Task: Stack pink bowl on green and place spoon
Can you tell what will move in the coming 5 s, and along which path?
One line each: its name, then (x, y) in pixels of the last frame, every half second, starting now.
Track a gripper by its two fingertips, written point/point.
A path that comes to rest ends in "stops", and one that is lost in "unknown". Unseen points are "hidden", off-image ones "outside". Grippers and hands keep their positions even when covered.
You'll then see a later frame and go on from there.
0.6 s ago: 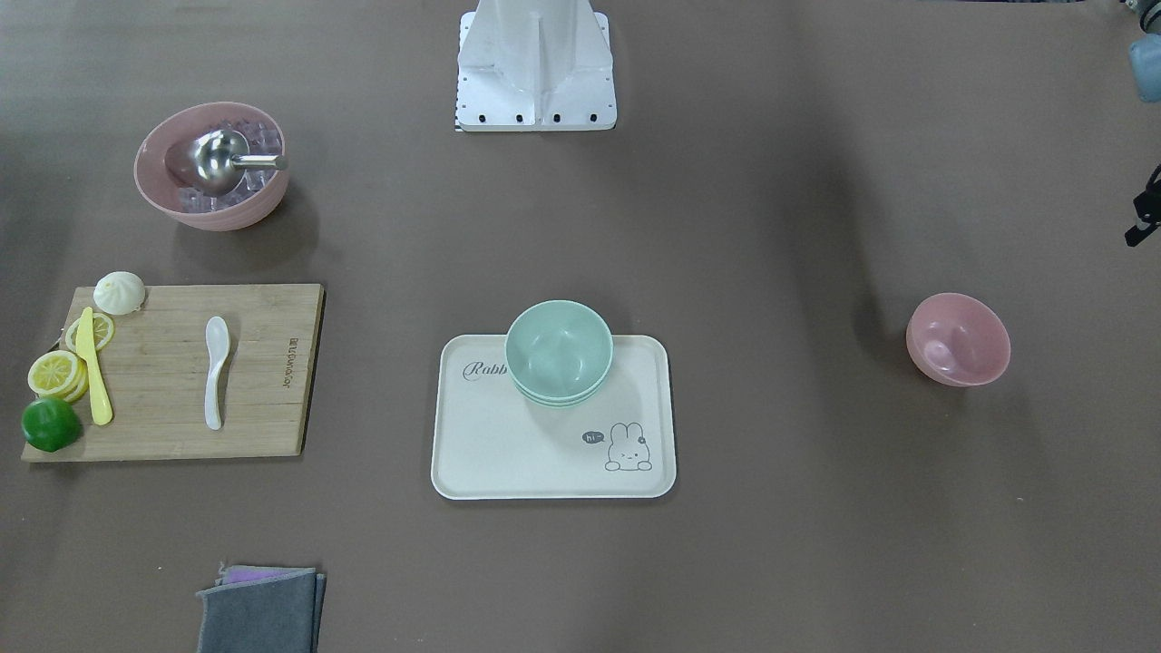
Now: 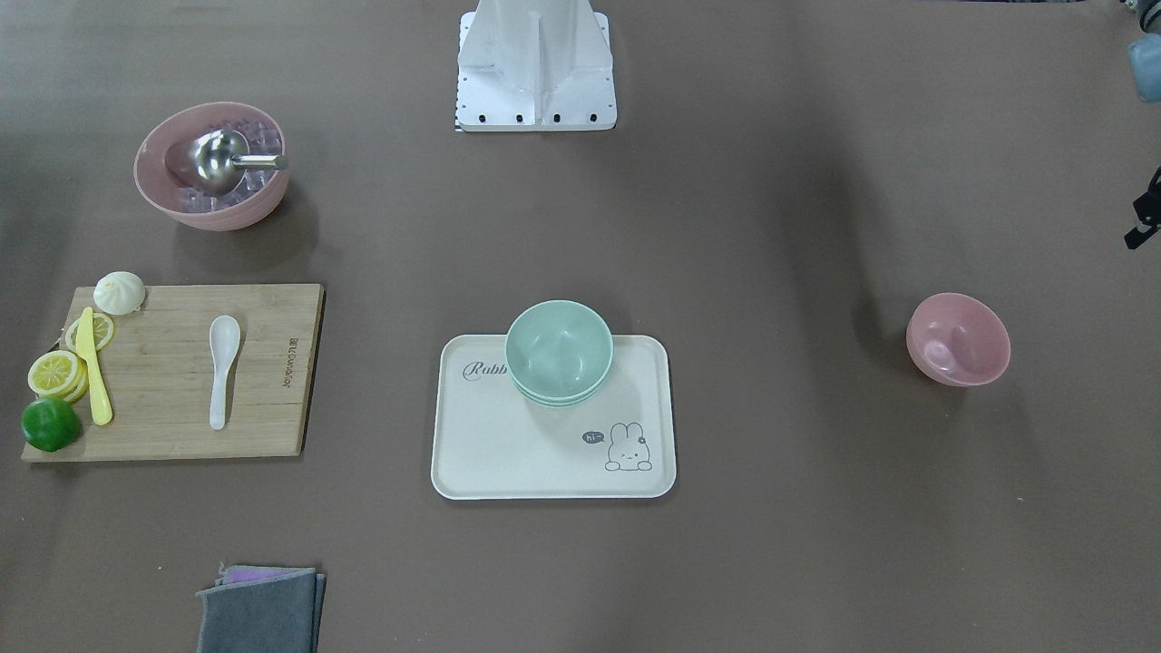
small pink bowl: (958, 339) (958, 339) (958, 339) (958, 339) (958, 339) (951, 338) (906, 331) (754, 337) (645, 339) (606, 333) (567, 327)
robot's left gripper: outside/(1131, 247) outside/(1131, 251) outside/(1124, 261) (1101, 311)/(1034, 299) (1041, 326)/(982, 316) (1019, 334)/(980, 328) (955, 343)/(952, 342) (828, 361)/(825, 360) (658, 338)/(655, 338) (606, 332)/(603, 331) (602, 330)/(598, 329)
robot's right gripper: outside outside outside outside outside (37, 347)/outside (75, 356)/(6, 374) (150, 366)/(83, 377) (213, 366)/(150, 374) (253, 366)/(191, 372) (259, 367)/(199, 371)

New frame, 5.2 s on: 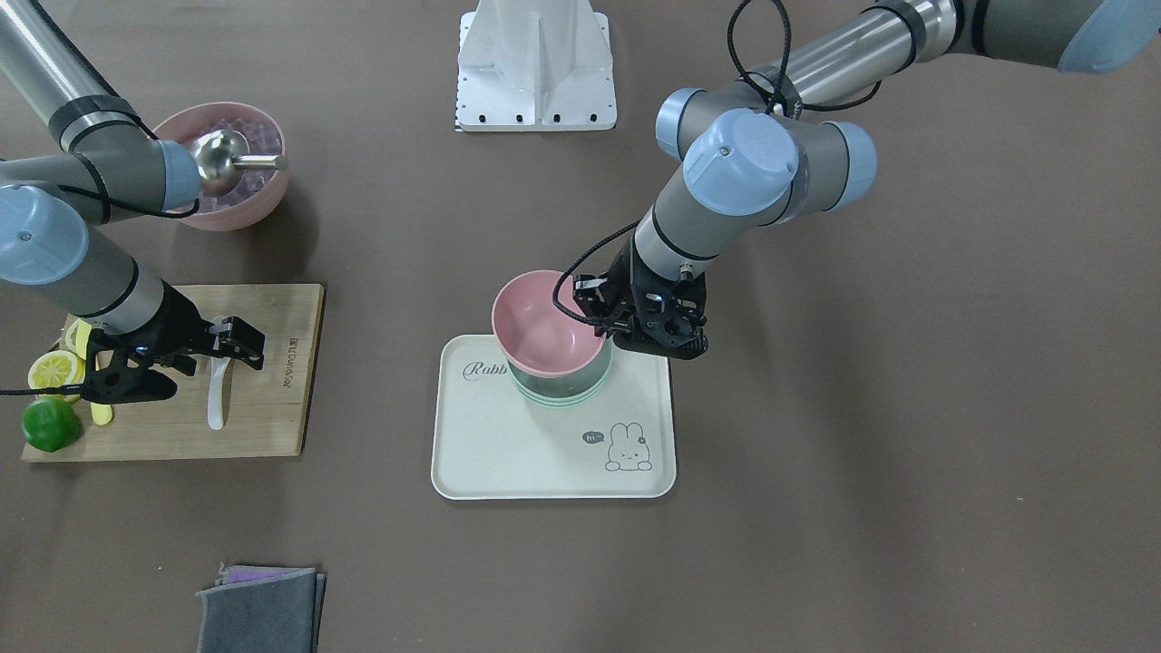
white spoon: (220, 368) (220, 368) (300, 367) (393, 365) (484, 363) (550, 373) stops
robot's left gripper: (615, 332)/(593, 328) (673, 323)/(611, 311) (717, 303)/(653, 290) (800, 286)/(737, 277) (865, 268)/(805, 264) (885, 256)/(827, 253) (956, 252)/(900, 255) (1090, 258)/(1026, 251) outside/(1120, 258) outside/(1153, 266) outside/(1150, 253)
robot's right gripper: (259, 367)/(199, 371) (256, 371)/(199, 374) (241, 379)/(234, 379) (336, 380)/(331, 380) (497, 381)/(492, 380) (551, 379)/(545, 378) (431, 372)/(380, 364) (157, 392)/(86, 395) outside outside outside

